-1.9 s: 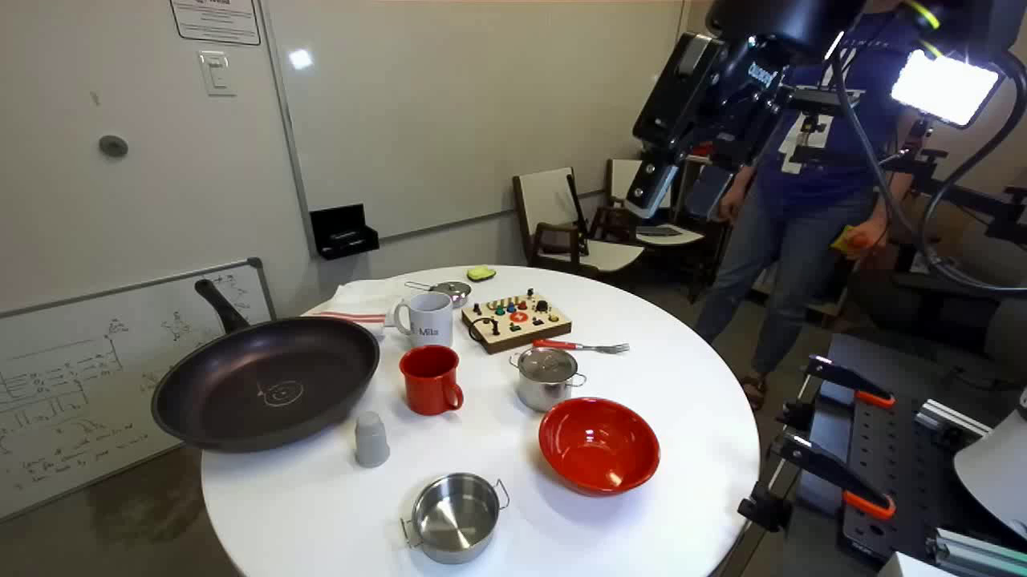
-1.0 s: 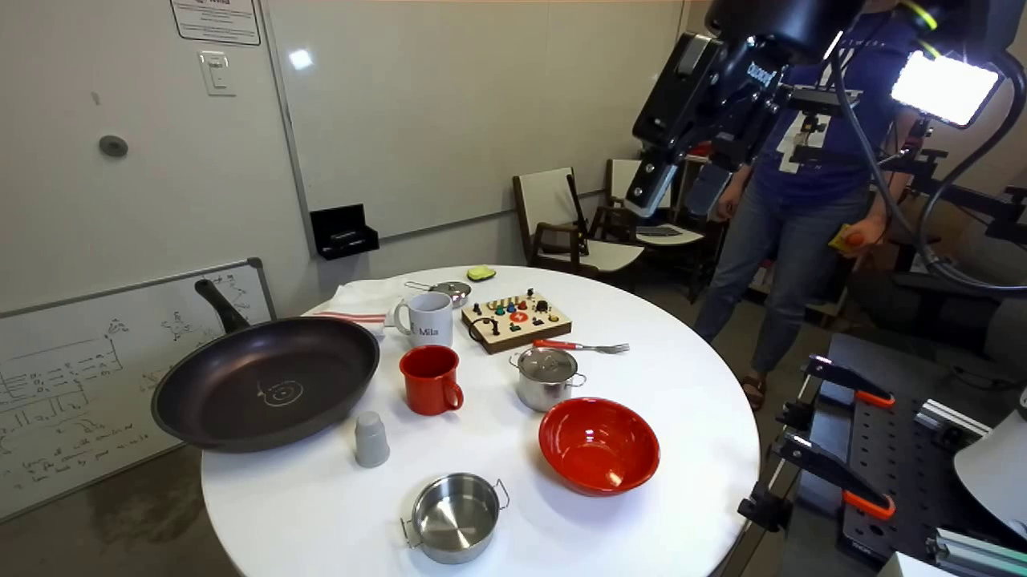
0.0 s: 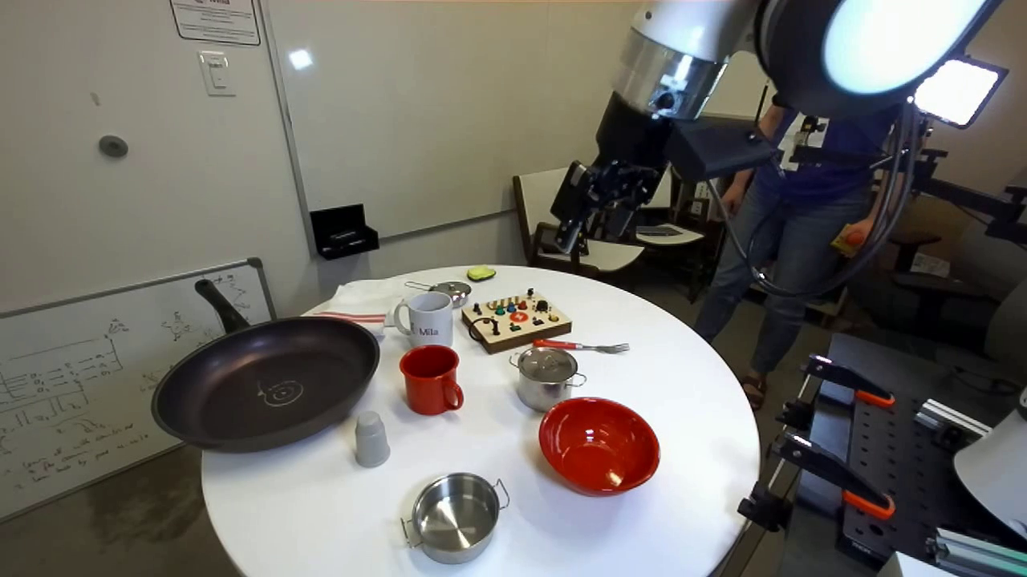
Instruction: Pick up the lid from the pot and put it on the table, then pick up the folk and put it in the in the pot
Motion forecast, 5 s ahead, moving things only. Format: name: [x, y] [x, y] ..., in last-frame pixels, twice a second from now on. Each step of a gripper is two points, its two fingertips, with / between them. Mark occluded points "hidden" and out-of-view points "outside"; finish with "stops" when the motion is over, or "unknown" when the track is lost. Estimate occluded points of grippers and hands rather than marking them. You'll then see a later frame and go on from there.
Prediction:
gripper: [607, 230]/[560, 244] [588, 252]/[542, 270] [576, 267]/[530, 284] [580, 288]/[548, 313] [595, 289]/[590, 318] [574, 299]/[591, 331] [546, 316]/[576, 343] [545, 318]/[574, 344] [544, 318]/[574, 344] [542, 322]/[574, 347] [544, 330]/[576, 354]

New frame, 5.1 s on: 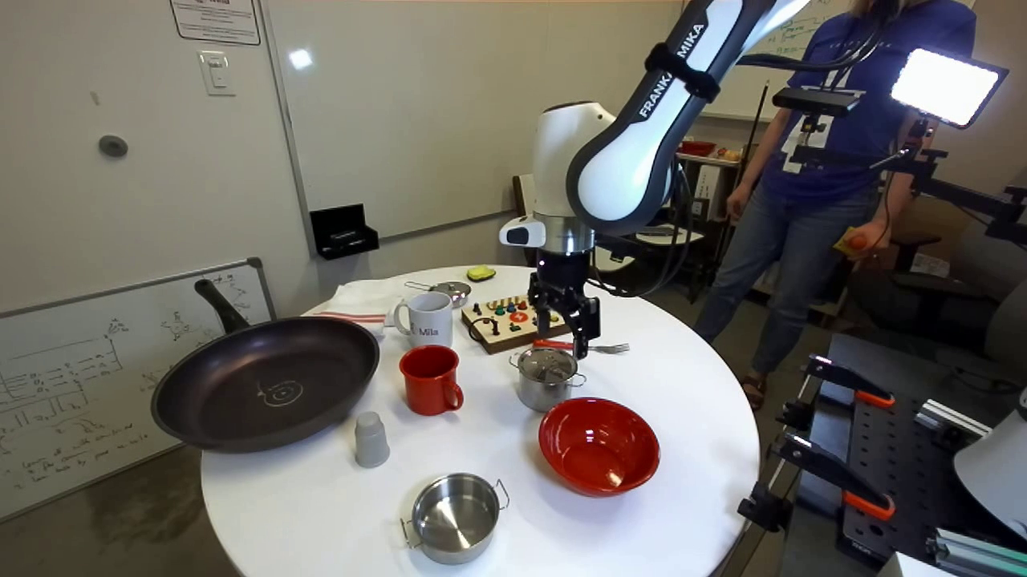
small steel pot lid: [547, 364] [547, 364] [547, 364] [547, 364] [547, 364] [547, 364] [544, 364] [545, 364] [545, 346] [543, 324] [542, 301]
gripper: [543, 332]/[576, 356] [537, 338]/[569, 361] [533, 336]/[565, 359] [530, 337]/[563, 360] [529, 336]/[561, 360] [535, 349]/[560, 367] [542, 356]/[548, 361] [544, 358]/[546, 360] [534, 348]/[536, 350] [525, 327]/[528, 329] [542, 293]/[544, 294]

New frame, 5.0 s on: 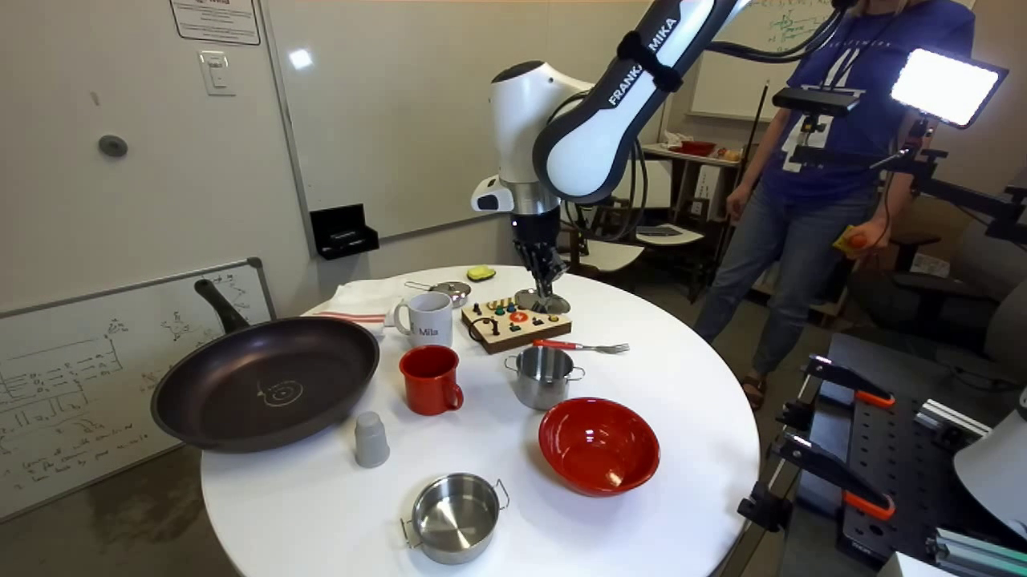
small steel pot lid: [542, 301] [568, 294] [588, 296] [599, 311] [608, 327] [608, 339] [608, 351] [608, 361] [608, 366] [607, 375] [607, 378]
gripper: [542, 293]/[544, 294] [572, 283]/[573, 284] [588, 284]/[589, 285] [602, 293]/[602, 294] [609, 320]/[610, 321] [608, 330]/[609, 331] [609, 342]/[610, 343] [608, 352]/[609, 353] [609, 357]/[610, 358] [605, 352]/[611, 360] [584, 317]/[599, 337]

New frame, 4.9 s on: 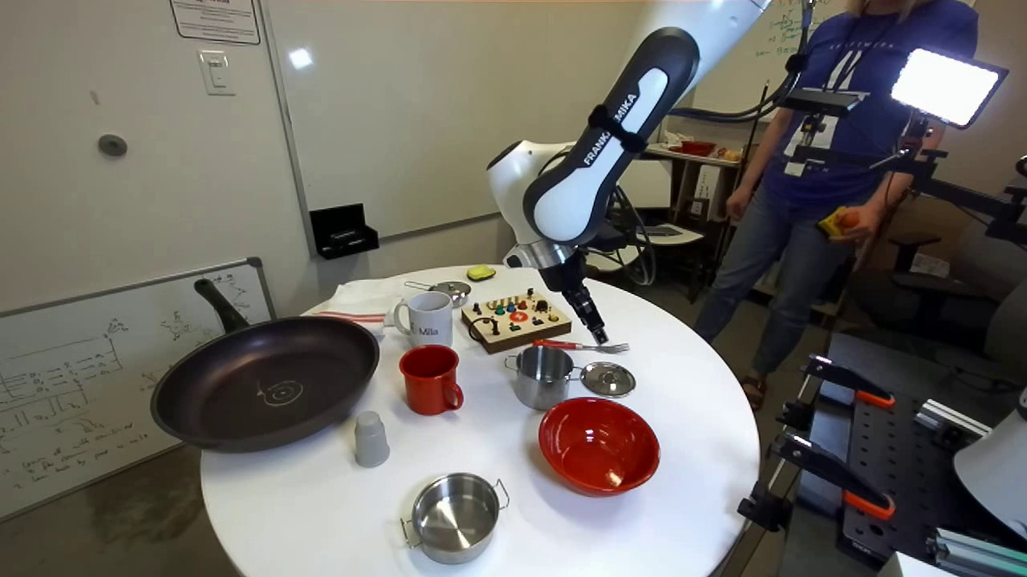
gripper: [589, 323]/[603, 342] [568, 305]/[579, 329] [569, 306]/[580, 330] [568, 308]/[575, 334] [579, 317]/[582, 341] [584, 321]/[589, 341] [575, 331]/[584, 354] [571, 322]/[577, 345] [569, 326]/[572, 349] stops

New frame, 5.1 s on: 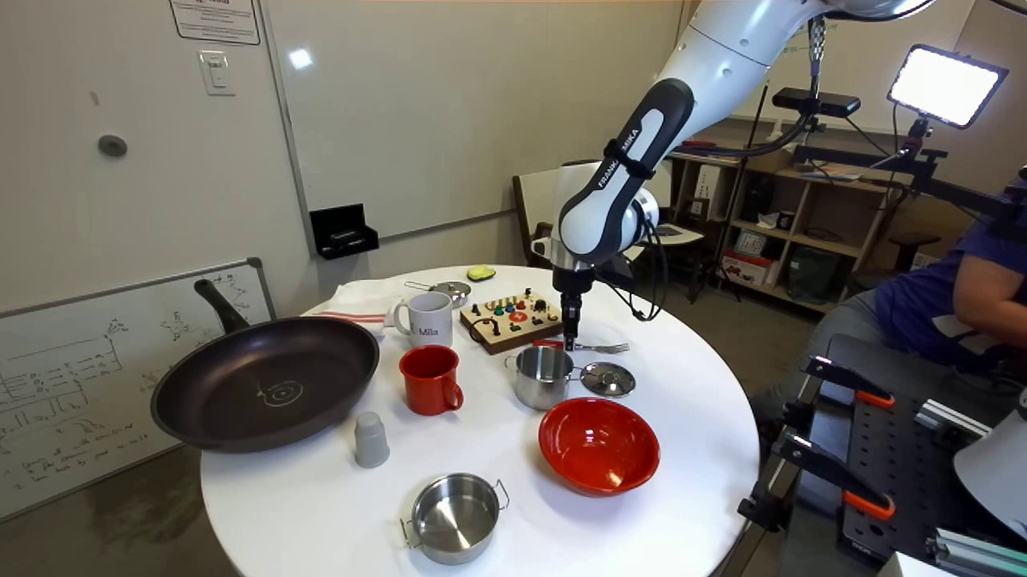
red-handled fork: [579, 346] [579, 346] [579, 346] [579, 346] [581, 351] [581, 349] [578, 335] [585, 309] [603, 306] [591, 311] [575, 319]
gripper: [568, 327]/[569, 350] [575, 335]/[575, 357] [573, 339]/[573, 360] [571, 343]/[571, 359] [570, 347]/[570, 351] [572, 348]/[572, 351] [567, 334]/[567, 338] [574, 306]/[575, 311] [592, 306]/[594, 311] [580, 311]/[583, 316] [562, 319]/[565, 324]

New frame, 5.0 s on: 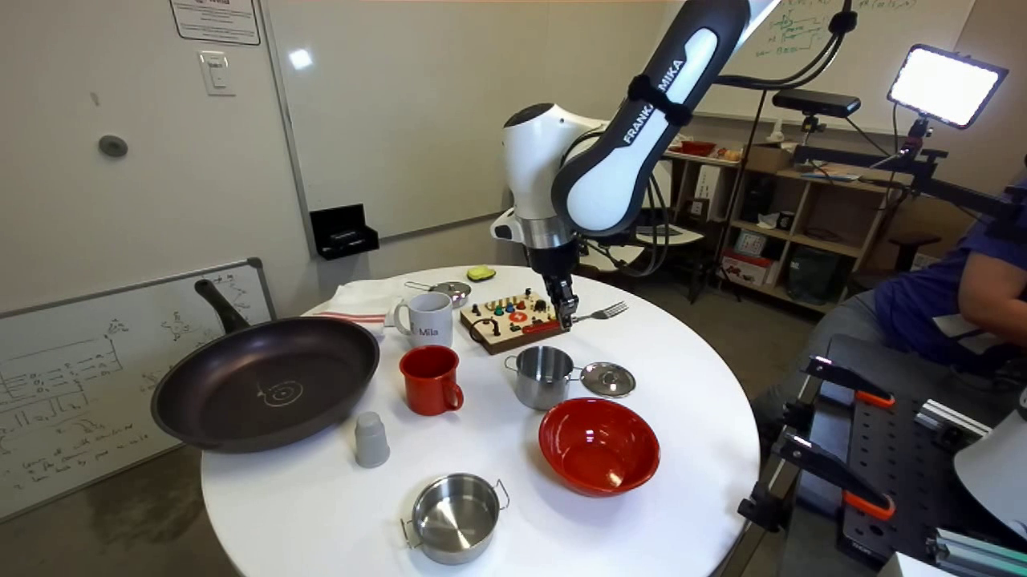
red-handled fork: [575, 319] [548, 332] [532, 336] [517, 337] [511, 334] [512, 328] [513, 321] [499, 334] [506, 342] [514, 348] [517, 352]
gripper: [562, 319]/[565, 324] [534, 331]/[537, 337] [518, 333]/[520, 339] [507, 332]/[509, 338] [494, 332]/[496, 338] [509, 321]/[510, 326] [503, 316]/[504, 321] [491, 328]/[492, 333] [500, 338]/[501, 343] [506, 344]/[508, 348] [510, 347]/[511, 352]

